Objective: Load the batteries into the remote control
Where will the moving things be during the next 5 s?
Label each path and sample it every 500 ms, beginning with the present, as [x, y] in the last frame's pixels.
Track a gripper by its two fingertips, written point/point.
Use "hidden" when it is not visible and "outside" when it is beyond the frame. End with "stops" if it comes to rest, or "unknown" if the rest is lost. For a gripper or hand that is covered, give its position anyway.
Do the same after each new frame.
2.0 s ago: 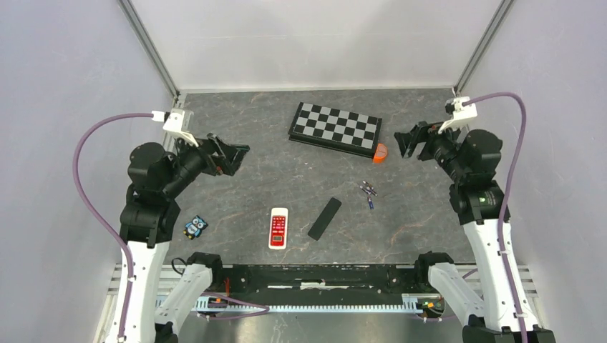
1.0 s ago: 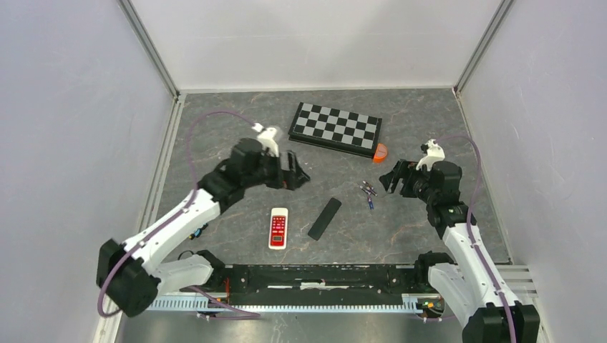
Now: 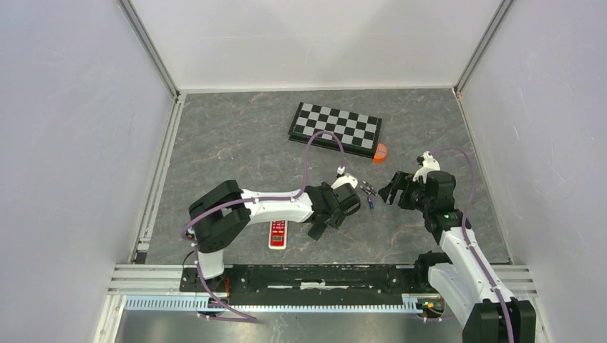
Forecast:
black remote control: [324, 218] [324, 218] [323, 214] [322, 211] [325, 214] [323, 210] [319, 195] [315, 183] [306, 177] [300, 178] [298, 173]
black battery cover: [317, 230] [317, 230] [318, 227] [319, 225] [323, 228] [322, 226] [319, 213] [314, 201] [307, 196] stops
robot's left gripper: [319, 208]/[335, 218] [323, 210]/[335, 216] [322, 205]/[332, 208] [319, 203]/[329, 203] [322, 207]/[332, 206] [320, 203]/[329, 201] [307, 192]/[327, 188] [300, 178]/[314, 177] [305, 165]/[315, 166] [301, 162]/[304, 163] [304, 169]/[305, 169]
robot's right gripper: [380, 191]/[399, 194] [381, 197]/[400, 201] [365, 206]/[382, 207] [336, 217]/[350, 216] [320, 222]/[329, 222] [322, 220]/[322, 220] [319, 209]/[319, 209] [315, 195]/[315, 195] [307, 188]/[307, 188] [303, 189]/[303, 189] [302, 188]/[302, 188]

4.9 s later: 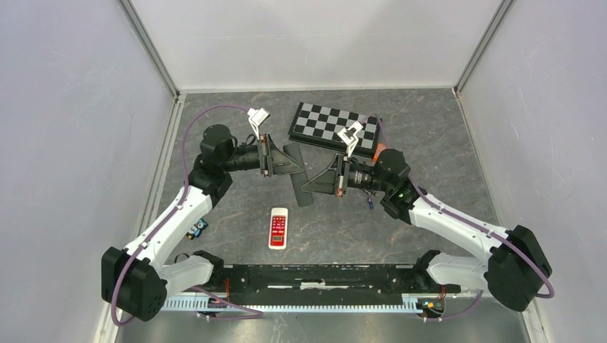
black remote control: [298, 174] [303, 167] [308, 159] [303, 150] [304, 152] [306, 154] [305, 153] stops
black battery cover: [303, 194] [316, 188] [328, 181] [319, 166] [321, 167] [322, 169] stops
robot's left gripper: [304, 169]/[305, 169] [304, 163]/[305, 162] [302, 141]/[302, 140] [302, 139]/[302, 138] [304, 140]/[304, 139] [307, 145]/[307, 144] [303, 143]/[304, 142] [298, 139]/[299, 138] [297, 142]/[298, 141] stops
robot's right gripper: [302, 188]/[302, 188] [306, 184]/[310, 178] [314, 172]/[322, 168] [309, 153]/[314, 152] [310, 156]/[310, 156] [313, 161]/[313, 161] [316, 164]/[316, 164] [314, 169]/[317, 172] stops

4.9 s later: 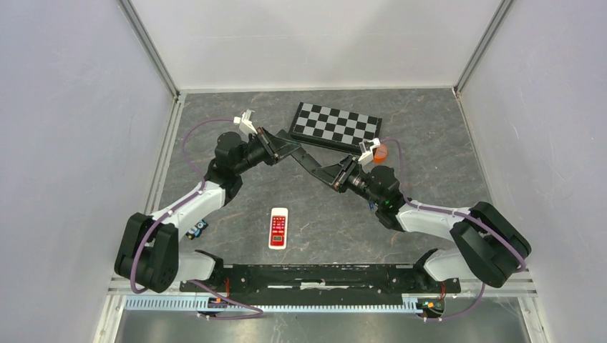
black remote control: [302, 155] [298, 154] [292, 154] [288, 162] [291, 163] [295, 164] [306, 173] [310, 176] [308, 171] [302, 167] [298, 166]
black battery cover: [319, 171] [317, 171] [316, 169] [318, 172] [328, 186] [337, 199] stops
robot's left gripper: [298, 145]/[298, 144] [296, 146]/[297, 145] [293, 148]/[294, 147] [283, 159]/[285, 158] [291, 156]/[292, 155] [299, 158]/[300, 158] [316, 171]/[316, 172] [317, 165]/[317, 169] [316, 160]/[316, 161] [303, 154]/[304, 154] [301, 154]/[302, 154]
robot's right gripper: [313, 170]/[314, 171] [313, 169]/[313, 170] [311, 166]/[312, 167] [329, 182]/[329, 183] [340, 200]/[343, 202] [326, 191]/[339, 186] [307, 201]/[308, 189] [305, 190]/[305, 190] [307, 190]/[310, 178] [351, 183]/[361, 181] [367, 196]/[376, 195]

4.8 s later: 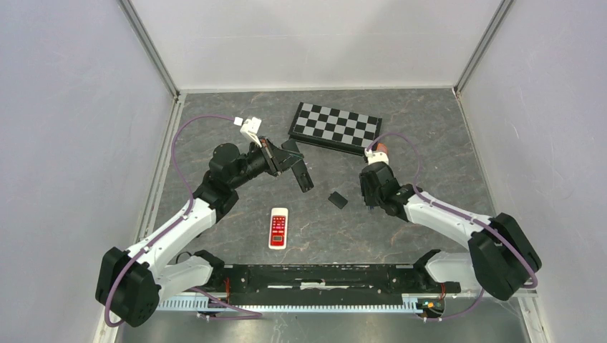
black remote control: [298, 166] [298, 166] [298, 166] [298, 166] [299, 166] [305, 167] [312, 162] [314, 158] stops
small dark battery: hidden hidden [367, 185] hidden hidden hidden [334, 162] [322, 166] stops
robot's left gripper: [301, 154]/[302, 154] [301, 154]/[302, 154] [301, 154]/[302, 154] [301, 154]/[302, 154] [301, 154]/[302, 155] [308, 156]/[309, 156] [315, 150]/[316, 150] [317, 144]/[317, 144] stops
robot's right gripper: [366, 195]/[375, 194] [372, 192]/[375, 191] [373, 189]/[377, 188] [366, 182]/[373, 180] [370, 178]/[370, 177] [361, 162]/[361, 162] [337, 155]/[337, 154] [321, 163]/[321, 163] [320, 165]/[322, 164] [321, 163]/[322, 163] [323, 164]/[327, 161]

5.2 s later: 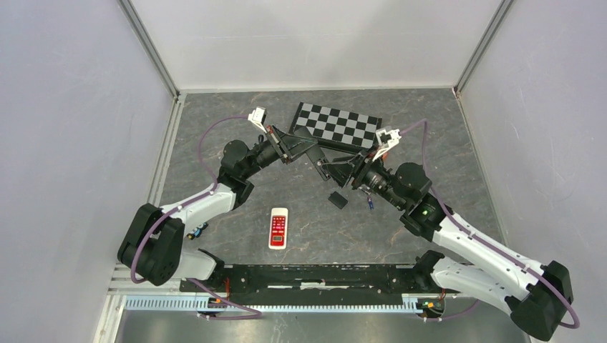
black remote control: [313, 154] [313, 154] [313, 154] [313, 154] [312, 154] [313, 155] [312, 164] [310, 191] [307, 192] [298, 172] [281, 159]
small dark battery: [322, 168] [322, 168] hidden hidden hidden hidden [320, 173] hidden [318, 223] [318, 223] hidden
robot's left gripper: [316, 141]/[317, 140] [316, 141]/[316, 141] [316, 141]/[316, 141] [317, 142]/[317, 142] [317, 140]/[317, 140] [316, 140]/[316, 140] [314, 153]/[315, 153] [311, 186]/[312, 186] [307, 186]/[308, 186] [298, 164]/[299, 164] [281, 150]/[282, 150]
robot's right gripper: [323, 163]/[333, 159] [320, 164]/[335, 169] [313, 160]/[322, 168] [314, 163]/[318, 168] [314, 163]/[315, 166] [314, 161]/[320, 168] [328, 180]/[340, 178] [330, 198]/[339, 196] [324, 214]/[335, 213] [315, 226]/[330, 225] [312, 218]/[324, 219]

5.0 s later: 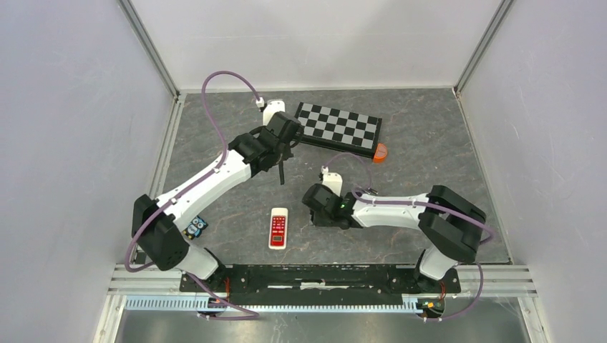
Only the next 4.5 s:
black remote control: [280, 158] [278, 163] [285, 174] [310, 171] [323, 163] [324, 162] [324, 164] [324, 164] [321, 162] [317, 162]
robot's left gripper: [280, 149]/[281, 149] [275, 152]/[277, 152] [282, 164]/[283, 164] [316, 161]/[317, 161] [327, 150]/[327, 150] [328, 149]/[328, 149] [328, 149]/[329, 149] [328, 149]/[328, 148] [325, 148]/[325, 147] [321, 149]/[321, 149]
robot's right gripper: [312, 218]/[324, 219] [321, 218]/[324, 218] [335, 216]/[335, 216] [329, 174]/[329, 174] [331, 168]/[332, 168] [329, 172]/[330, 172] [329, 176]/[329, 176] [328, 177]/[328, 177] [325, 177]/[326, 177] [321, 178]/[322, 178]

